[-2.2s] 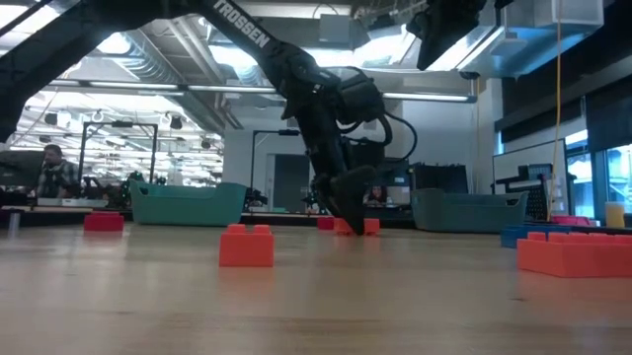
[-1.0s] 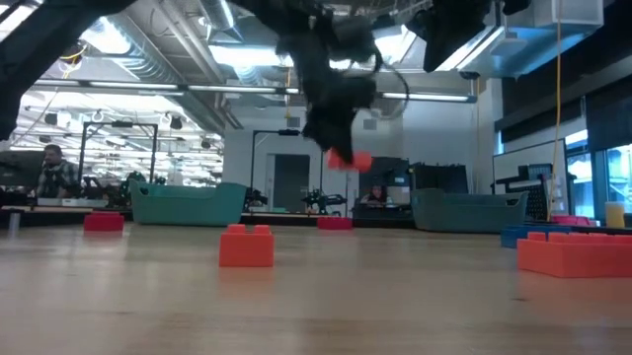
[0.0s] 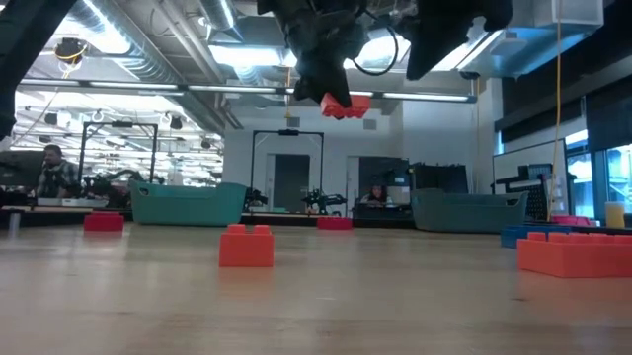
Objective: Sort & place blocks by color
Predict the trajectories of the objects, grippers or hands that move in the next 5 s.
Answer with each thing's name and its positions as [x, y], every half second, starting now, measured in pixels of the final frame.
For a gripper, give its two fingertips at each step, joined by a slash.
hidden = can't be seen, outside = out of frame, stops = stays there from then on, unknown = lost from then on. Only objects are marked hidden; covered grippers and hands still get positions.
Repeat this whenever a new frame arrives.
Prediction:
long orange block: [346, 106] [338, 106] [320, 70] [306, 41] [310, 35] [312, 33] [315, 30] [318, 26] [322, 20] [324, 14] [324, 13]
robot's left gripper: [342, 115]/[347, 107] [334, 115]/[339, 106] [311, 82]/[313, 70] [307, 54]/[306, 37] [315, 44]/[313, 27] [318, 42]/[316, 24] [318, 43]/[316, 25] [320, 42]/[319, 24] [327, 29]/[324, 10] [330, 23]/[327, 3] [330, 24]/[327, 4]
robot's right gripper: [414, 79]/[410, 80] [409, 93]/[398, 94] [406, 87]/[394, 83] [365, 53]/[355, 45] [347, 29]/[339, 20] [343, 26]/[337, 17] [347, 29]/[339, 21] [345, 27]/[338, 20] [343, 24]/[336, 18] [341, 21]/[334, 15] [340, 20]/[335, 15]

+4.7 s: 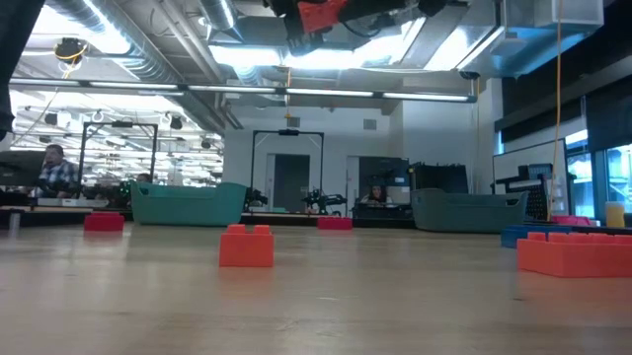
long orange block: [324, 13] [324, 13] [333, 25] [351, 39] [393, 90] [424, 125] [444, 148] [460, 175] [466, 194] [468, 206] [466, 207]
robot's left gripper: [330, 23]/[327, 3] [330, 26]/[327, 3] [330, 49]/[328, 20] [323, 71]/[324, 53] [317, 81]/[320, 67] [316, 84]/[319, 73] stops
robot's right gripper: [340, 20]/[335, 15] [339, 20]/[335, 15] [343, 25]/[338, 21] [367, 48]/[361, 45] [408, 93]/[406, 92] [430, 124]/[432, 124] [449, 142]/[455, 143] [459, 171]/[465, 172] [462, 197]/[468, 197] [463, 208]/[468, 208] [459, 209]/[468, 209]

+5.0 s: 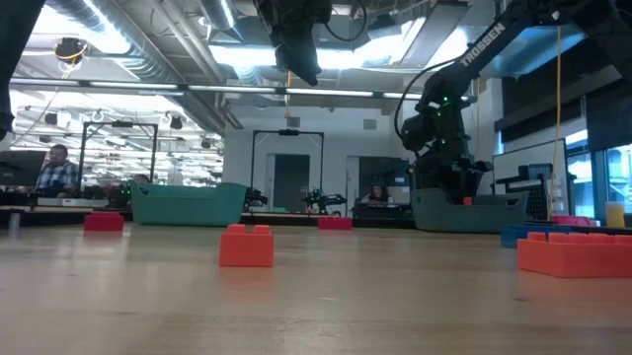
robot's left gripper: [316, 84]/[319, 73] [316, 84]/[319, 73] [316, 84]/[319, 73] [295, 91]/[296, 80] [266, 79]/[262, 58] [220, 85]/[225, 78] [151, 93]/[169, 88] [96, 155]/[123, 159] [102, 192]/[131, 194] [101, 207]/[129, 208] [91, 216]/[120, 219]
robot's right gripper: [459, 209]/[468, 209] [465, 208]/[475, 207] [458, 182]/[468, 183] [425, 107]/[432, 110] [431, 39]/[433, 46] outside/[448, 6] outside outside outside stops

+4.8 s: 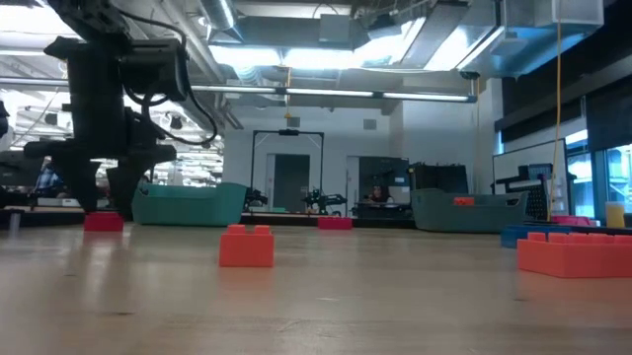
small red block: [104, 222] [104, 222] [104, 222] [124, 206] [150, 186] [176, 167] [247, 81] [315, 21] [341, 5] stops
robot's left gripper: [93, 213]/[122, 216] [92, 226]/[122, 227] [95, 230]/[124, 231] [95, 230]/[121, 231] [98, 231]/[115, 232] [157, 194]/[172, 192] [256, 81]/[266, 70] [333, 23]/[340, 4] outside outside [348, 7]/outside
robot's right gripper: outside outside outside outside outside outside outside outside outside outside [369, 11]/[355, 21]

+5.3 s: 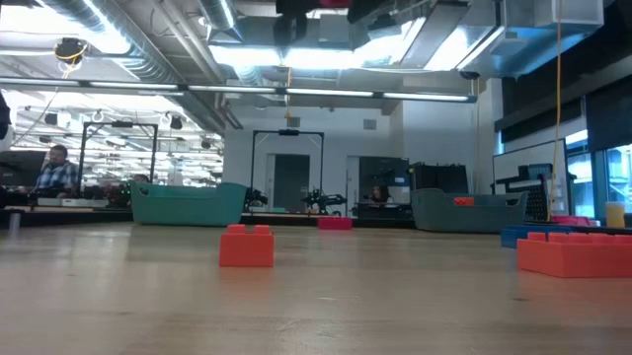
small red block: [335, 1] [335, 1] [325, 13] [319, 15] [324, 8] [328, 4] [330, 2] [330, 1] [328, 89] [165, 216] [133, 220]
robot's left gripper: [346, 1]/outside outside [334, 22]/[338, 0] [326, 28]/[330, 7] [333, 16]/outside [340, 8]/outside outside outside [339, 12]/outside [317, 44]/[321, 14] [214, 110]/[224, 99]
robot's right gripper: [366, 9]/[352, 20] [360, 30]/[353, 34] [358, 41]/[352, 43] [358, 25]/[342, 31] outside/[323, 4] outside outside outside outside [339, 4]/[332, 7] [338, 15]/[331, 19]

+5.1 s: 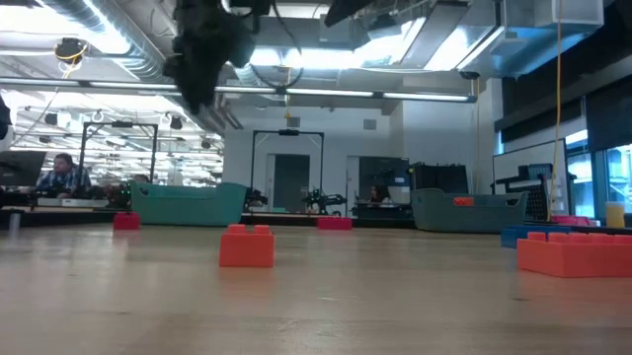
small red block: [126, 221] [126, 221] [126, 220] [125, 218] [130, 221] [130, 221] [175, 151] [220, 80] [265, 10] [283, 4] [280, 1]
robot's left gripper: [197, 114]/[207, 106] [133, 166]/[142, 168] [129, 206]/[139, 211] [125, 214]/[134, 219] [120, 227]/[129, 231] [122, 228]/[129, 232] [144, 219]/[150, 219] [233, 92]/[237, 79] [268, 20]/outside [289, 12]/outside outside
robot's right gripper: [336, 20]/[329, 24] [331, 27]/[322, 32] [328, 25]/[319, 30] [324, 22]/[316, 27] [323, 22]/[315, 27] [321, 21]/[313, 26] [322, 22]/[313, 25] [325, 21]/[312, 21] outside outside outside

